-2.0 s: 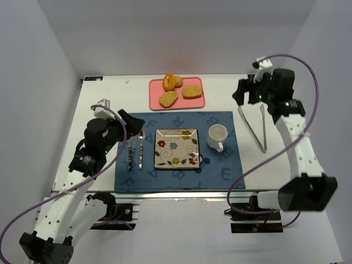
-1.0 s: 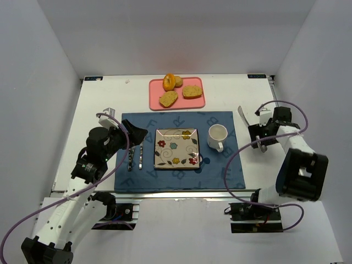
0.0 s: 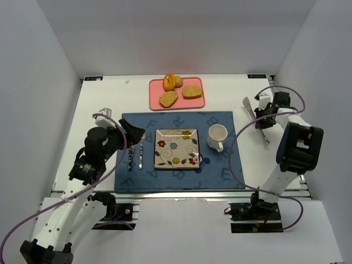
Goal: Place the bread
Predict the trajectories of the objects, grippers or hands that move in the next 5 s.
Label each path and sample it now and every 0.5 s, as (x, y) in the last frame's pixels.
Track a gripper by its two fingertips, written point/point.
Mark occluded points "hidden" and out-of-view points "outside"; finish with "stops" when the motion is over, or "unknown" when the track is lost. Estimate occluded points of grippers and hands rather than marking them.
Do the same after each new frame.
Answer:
metal tongs: (256, 120) (226, 92) (204, 97) (204, 96) (201, 96) (202, 98) (201, 97) (202, 96) (205, 120) (202, 143) (194, 120)
bread slice: (192, 91) (192, 91) (192, 91) (192, 91) (192, 91) (191, 92) (190, 93) (185, 93) (181, 118) (181, 143) (181, 145)
robot's left gripper: (131, 133)/(143, 130) (130, 132)/(143, 128) (127, 135)/(139, 130) (125, 135)/(138, 130) stops
robot's right gripper: (257, 127)/(258, 127) (228, 99)/(234, 95) (206, 102)/(212, 97) (206, 101)/(211, 94) (204, 100)/(209, 94) (204, 104)/(208, 97) (206, 101)/(207, 100) (204, 98)/(205, 96) (212, 128)/(212, 125) (208, 149)/(209, 140) (199, 131)/(202, 124)

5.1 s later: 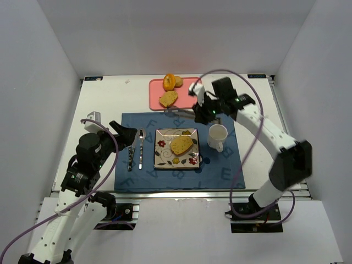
metal tongs: (193, 116) (195, 99) (192, 97) (190, 101) (203, 95) (205, 132) (205, 125) (203, 97) (193, 91) (188, 87) (185, 89)
bread slice: (168, 99) (168, 99) (168, 98) (168, 95) (175, 88) (174, 134) (178, 140) stops
robot's right gripper: (195, 121)/(199, 115) (194, 106)/(200, 105) (192, 102)/(198, 101) (192, 105)/(193, 105) (203, 100)/(205, 99) (210, 139)/(211, 138) (209, 139)/(213, 132) (205, 102)/(210, 99) (192, 96)/(198, 95) (187, 91)/(193, 91) (185, 94)/(191, 93)

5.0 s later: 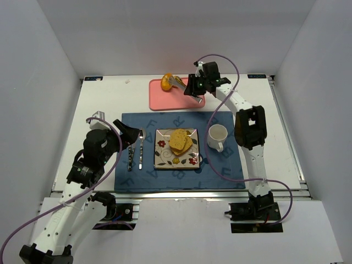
metal tongs: (185, 89) (184, 90) (198, 101) (198, 138) (199, 146) (199, 146) (198, 146) (196, 135) (221, 105) (258, 120) (257, 123)
orange bagel: (167, 81) (164, 82) (171, 94) (166, 141) (168, 151) stops
robot's right gripper: (185, 93)/(190, 93) (185, 94)/(187, 94) (201, 104)/(203, 103) (204, 147)/(204, 144) (203, 149)/(204, 145) (204, 151)/(205, 144) (203, 150)/(204, 143) (200, 139)/(201, 136) (220, 108)/(223, 107) (254, 128)/(261, 128) (253, 132)/(269, 131)

